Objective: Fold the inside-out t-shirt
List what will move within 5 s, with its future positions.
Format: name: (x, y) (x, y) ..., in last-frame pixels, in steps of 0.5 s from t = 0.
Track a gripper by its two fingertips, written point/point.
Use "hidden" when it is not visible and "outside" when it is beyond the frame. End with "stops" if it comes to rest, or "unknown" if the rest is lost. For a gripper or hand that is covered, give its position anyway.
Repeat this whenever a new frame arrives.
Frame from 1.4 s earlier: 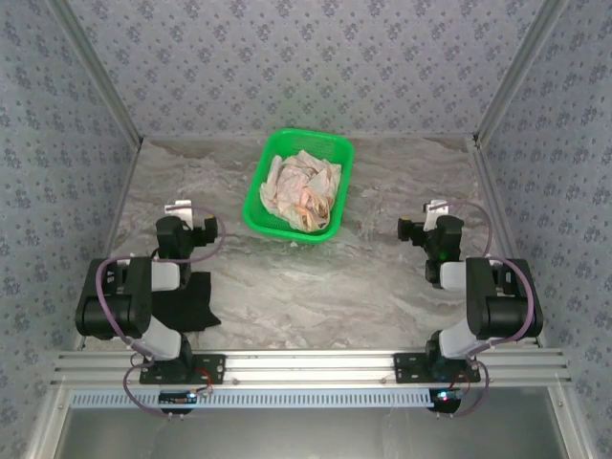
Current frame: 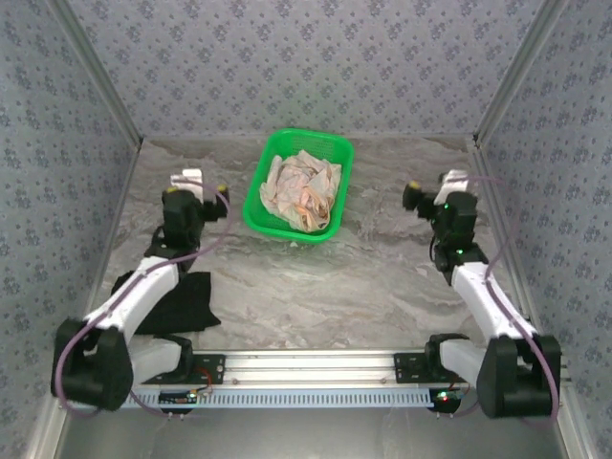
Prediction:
pale pink t-shirt: (300, 190) (301, 190) (302, 190) (289, 189) (253, 188) (218, 188) (218, 200) (228, 215) (237, 229) (243, 236) (249, 243)
green plastic basket: (298, 185) (298, 185) (298, 185) (299, 184) (300, 182) (302, 180) (345, 185) (398, 191) (441, 195) (446, 187) (452, 179)
robot's left gripper: (181, 191)/(218, 189) (235, 194)/(267, 192) (282, 194)/(311, 195) (302, 199)/(303, 199) (272, 127)/(274, 127) (205, 167)/(207, 167) (209, 184)/(211, 184) (227, 203)/(228, 203) (223, 218)/(225, 218) (226, 222)/(228, 222) (228, 223)/(230, 222)
robot's right gripper: (413, 186)/(448, 191) (330, 185)/(362, 183) (351, 191)/(382, 196) (345, 198)/(374, 205) (331, 190)/(354, 196) (336, 197)/(343, 199) (395, 188)/(401, 190) (464, 198)/(485, 199) (386, 208)/(415, 207) (407, 217)/(414, 216) (418, 193)/(428, 191)

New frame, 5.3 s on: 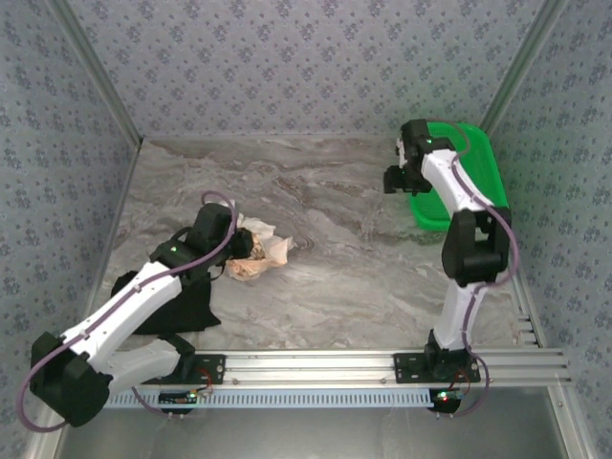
pale pink t-shirt: (252, 248) (247, 251) (242, 254) (244, 252) (244, 252) (244, 250) (268, 217) (278, 203) (282, 196) (286, 195) (289, 196)
robot's left gripper: (243, 239)/(249, 238) (211, 255)/(234, 247) (213, 271)/(234, 261) (227, 214)/(227, 214) (224, 228)/(240, 220) (246, 232)/(247, 232) (227, 170)/(227, 170) (195, 187)/(195, 187) (186, 144)/(186, 144) (200, 194)/(217, 178) (197, 234)/(217, 209)
robot's right gripper: (390, 189)/(412, 189) (328, 242)/(349, 235) (272, 288)/(278, 281) (294, 226)/(295, 226) (270, 297)/(271, 278) (270, 276)/(270, 275) (318, 208)/(319, 207) (349, 202)/(350, 202) (356, 155)/(357, 154) (363, 159)/(376, 157) (306, 272)/(314, 257)

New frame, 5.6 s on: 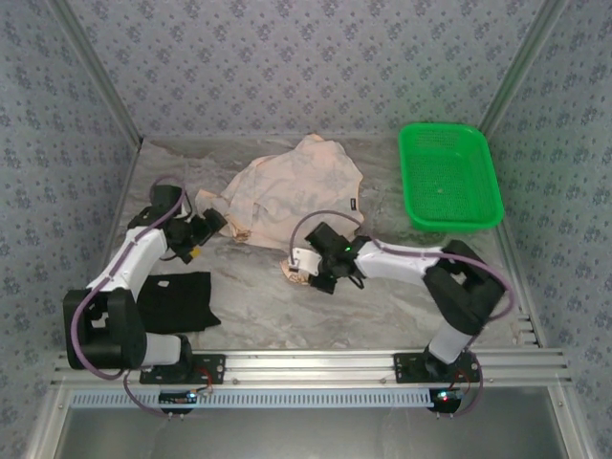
pale pink t-shirt: (293, 197) (302, 201) (308, 199) (322, 213) (326, 235) (321, 241) (312, 231) (304, 222) (309, 217) (318, 222) (323, 245)
robot's left gripper: (201, 250)/(222, 227) (240, 229)/(269, 227) (294, 239)/(303, 264) (308, 234)/(309, 235) (270, 234)/(279, 240) (283, 251)/(284, 251) (229, 203)/(241, 202) (301, 247)/(309, 258) (291, 271)/(294, 274) (296, 242)/(297, 243) (302, 289)/(307, 301)
robot's right gripper: (312, 278)/(312, 278) (338, 215)/(339, 214) (357, 207)/(358, 206) (382, 195)/(383, 195) (394, 191)/(395, 190) (398, 192)/(399, 192) (390, 196)/(391, 195) (388, 198)/(389, 198) (393, 197)/(393, 197) (411, 192)/(411, 191) (411, 192)/(412, 192)

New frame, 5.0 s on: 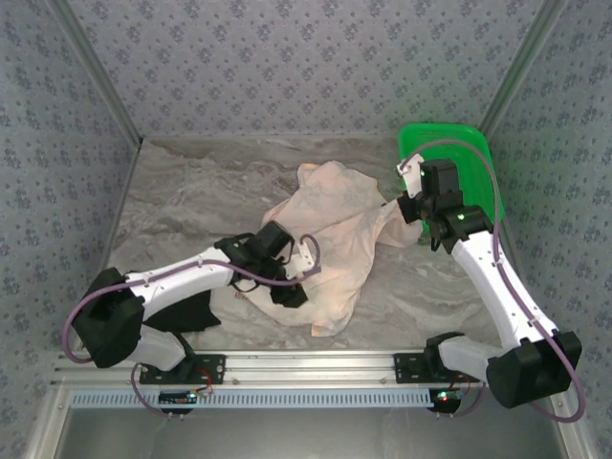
pale pink t-shirt: (323, 245) (323, 244) (323, 243) (322, 242) (308, 211) (299, 174) (299, 179) (308, 219) (313, 127) (297, 159) (285, 205)
robot's left gripper: (301, 289)/(306, 300) (330, 329)/(327, 342) (320, 331)/(316, 344) (315, 326)/(315, 327) (249, 199)/(249, 199) (205, 97)/(206, 97) (182, 144)/(183, 144) (203, 131)/(203, 131) (201, 48)/(202, 48) (215, 176)/(215, 176) (213, 214)/(232, 236)
robot's right gripper: (411, 192)/(412, 192) (408, 196)/(409, 196) (410, 197)/(411, 197) (411, 198)/(411, 197) (398, 159)/(398, 159) (395, 87)/(395, 87) (417, 123)/(418, 122) (406, 99)/(407, 99) (418, 20)/(419, 19) (370, 155)/(370, 155) (362, 260)/(371, 248)

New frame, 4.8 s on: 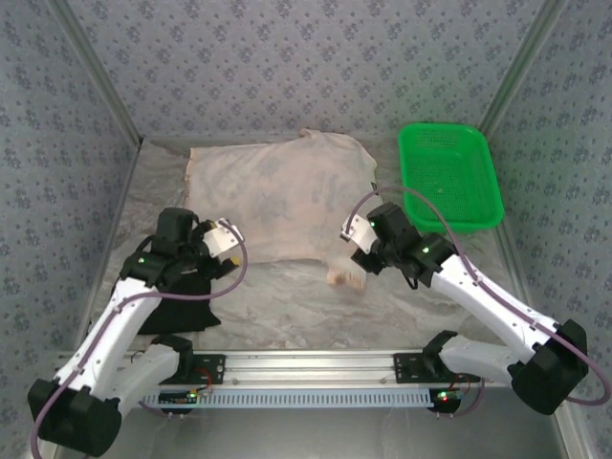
pale pink t-shirt: (285, 201) (284, 212) (284, 212) (290, 203) (296, 213) (302, 224) (300, 229) (298, 234) stops
robot's left gripper: (220, 234)/(235, 258) (200, 191)/(224, 196) (214, 226)/(234, 224) (268, 256)/(286, 258) (327, 279)/(344, 281) (249, 220)/(268, 217) (278, 279)/(296, 283) (330, 290)/(346, 294) (289, 258)/(304, 264) (268, 248)/(285, 254) (269, 262)/(279, 282)
robot's right gripper: (356, 253)/(363, 243) (345, 225)/(359, 220) (356, 247)/(365, 250) (370, 211)/(378, 215) (372, 203)/(385, 208) (345, 197)/(369, 205) (324, 184)/(346, 190) (282, 181)/(304, 182) (319, 178)/(340, 180) (328, 241)/(345, 223) (311, 329)/(307, 314)

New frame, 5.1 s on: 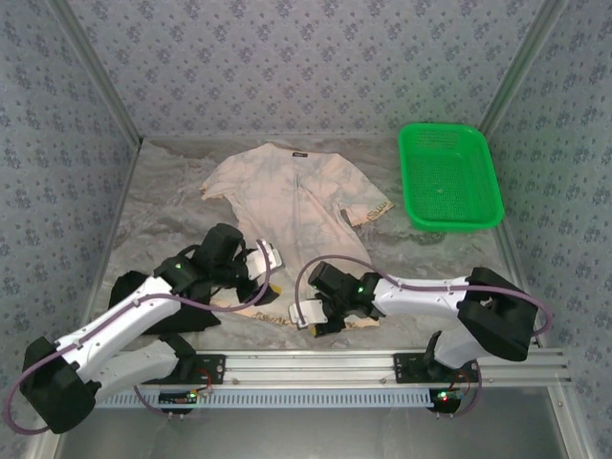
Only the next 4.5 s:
robot's left gripper: (271, 268)/(279, 290) (268, 298)/(268, 321) (285, 310)/(282, 331) (294, 300)/(291, 319) (295, 301)/(292, 319) (309, 297)/(307, 315) (313, 301)/(311, 317) (312, 303)/(310, 320) (320, 297)/(320, 311) (311, 309)/(311, 311)
robot's right gripper: (313, 330)/(309, 316) (313, 322)/(313, 321) (318, 312)/(318, 310) (321, 317)/(320, 310) (322, 316)/(321, 313) (326, 310)/(326, 310) (327, 318)/(327, 317) (328, 311)/(328, 310) (328, 300)/(328, 299) (327, 307)/(326, 298)

